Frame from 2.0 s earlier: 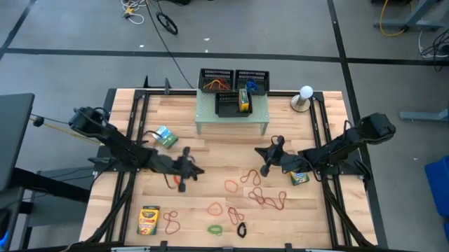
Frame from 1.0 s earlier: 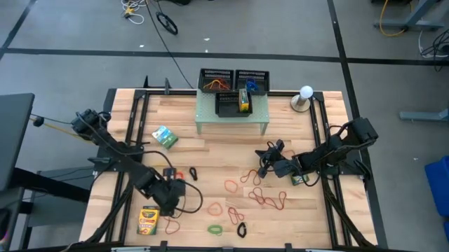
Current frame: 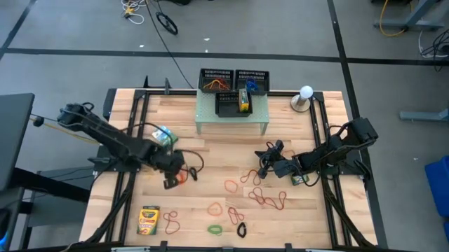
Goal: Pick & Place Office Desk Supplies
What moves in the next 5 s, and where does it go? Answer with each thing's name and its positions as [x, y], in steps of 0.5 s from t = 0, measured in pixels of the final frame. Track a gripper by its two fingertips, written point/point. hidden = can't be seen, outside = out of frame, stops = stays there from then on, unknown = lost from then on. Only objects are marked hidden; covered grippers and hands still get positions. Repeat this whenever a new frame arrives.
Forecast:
orange hair tie: [180, 178] [180, 178] [182, 179] [213, 167] [226, 149] [229, 151] [235, 150] [252, 125] [257, 77] [251, 76] [249, 80]
robot's left gripper: [178, 170]/[179, 173] [178, 170]/[179, 177] [180, 173]/[180, 173] [210, 161]/[210, 161] [221, 147]/[222, 147] [227, 150]/[228, 150] [226, 152]/[227, 154] [223, 156]/[225, 164] [226, 158]/[227, 165] [226, 163]/[227, 170] [226, 165]/[226, 172]
robot's right gripper: [255, 152]/[255, 152] [255, 152]/[255, 152] [255, 152]/[255, 152] [253, 153]/[253, 153] [239, 163]/[242, 158] [230, 160]/[234, 153] [235, 156]/[236, 156] [259, 124]/[259, 124] [259, 75]/[260, 74] [251, 77]/[253, 75] [256, 72]/[263, 68]

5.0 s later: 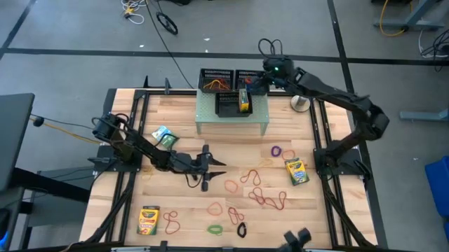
orange rubber band: [215, 209] [215, 209] [215, 209] [215, 209] [212, 207] [208, 204] [204, 192] [206, 141] [207, 90] [212, 74] [219, 81]
robot's left gripper: [226, 165]/[226, 172] [222, 181]/[221, 188] [218, 201]/[217, 203] [217, 203]/[216, 210] [217, 200]/[216, 206] [215, 203]/[215, 203] [207, 178]/[207, 178] [204, 125]/[204, 125] [203, 79]/[203, 79] [211, 66]/[211, 66] [213, 70]/[215, 72]
robot's right gripper: [256, 72]/[263, 68] [268, 109]/[268, 108] [259, 146]/[259, 146] [258, 153]/[258, 152] stops

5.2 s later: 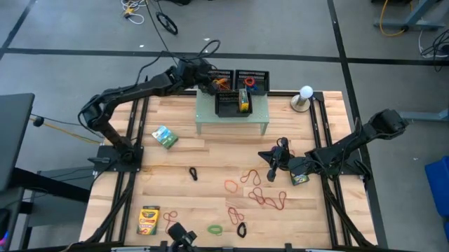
robot's left gripper: [211, 69]/[215, 73] [198, 89]/[200, 94] [194, 137]/[194, 141] [195, 173]/[194, 177] [197, 196]/[195, 199] [175, 208]/[174, 213] [173, 210]/[171, 220] [171, 211]/[169, 223] [170, 217]/[169, 219] [174, 211]/[174, 211] [179, 187]/[179, 187]

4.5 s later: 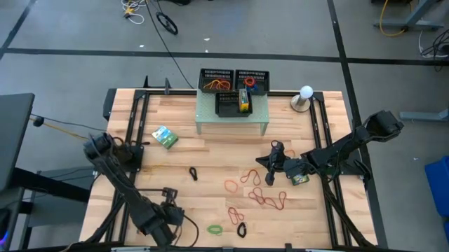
red rubber band: hidden hidden [197, 141] [209, 106] [218, 80] [220, 83] stops
robot's left gripper: [174, 211]/[174, 211] [179, 187]/[179, 187] [193, 126]/[193, 126] [202, 79]/[202, 79] [212, 76]/[212, 76] [209, 76]/[212, 82] [204, 90]/[205, 92] [203, 119]/[203, 119] [201, 137]/[201, 137] stops
robot's right gripper: [255, 160]/[256, 159] [255, 160]/[256, 159] [255, 160]/[256, 159] [255, 160]/[256, 159] [255, 160]/[256, 159] [255, 160]/[256, 159] [255, 160]/[256, 159] [255, 160]/[256, 159] [252, 160]/[253, 159] [252, 173]/[252, 172] [250, 163]/[250, 161]

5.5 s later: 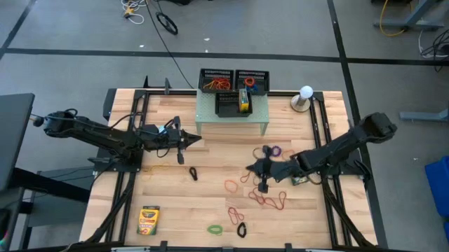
black hair tie: [241, 230] [241, 230] [241, 230] [241, 230] [242, 228] [242, 182] [241, 124] [241, 90] hidden hidden [250, 84]
robot's right gripper: [246, 169]/[246, 168] [240, 205]/[239, 203] [245, 225]/[245, 218] [243, 227]/[242, 220] [244, 225]/[243, 223] [249, 202]/[249, 200] [239, 134]/[240, 133] [251, 71]/[252, 71] [249, 75]/[250, 75] [246, 78]/[251, 76] [266, 75]/[268, 73]

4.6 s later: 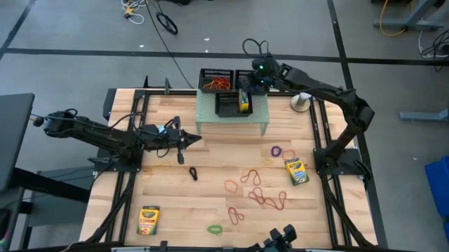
green and blue crayon box: [165, 137] [165, 137] [165, 137] hidden hidden hidden hidden hidden [183, 156] [206, 172] [220, 183]
robot's left gripper: [201, 137]/[201, 137] [201, 137]/[201, 137] [201, 137]/[201, 137] [201, 137]/[201, 137] [188, 140]/[188, 140] [171, 144]/[174, 149] [168, 137]/[173, 144] [170, 147]/[171, 147] [182, 163]/[182, 163] [201, 176]/[201, 176] [208, 186]/[208, 186]
robot's right gripper: [247, 76]/[253, 74] [268, 85]/[268, 85] [257, 139]/[257, 139] [256, 149]/[256, 148] [256, 149]/[257, 148] [256, 149]/[257, 149] [256, 149]/[257, 149] [256, 149]/[257, 149] [256, 149]/[257, 149] [246, 164]/[246, 162] [239, 180]/[238, 168]

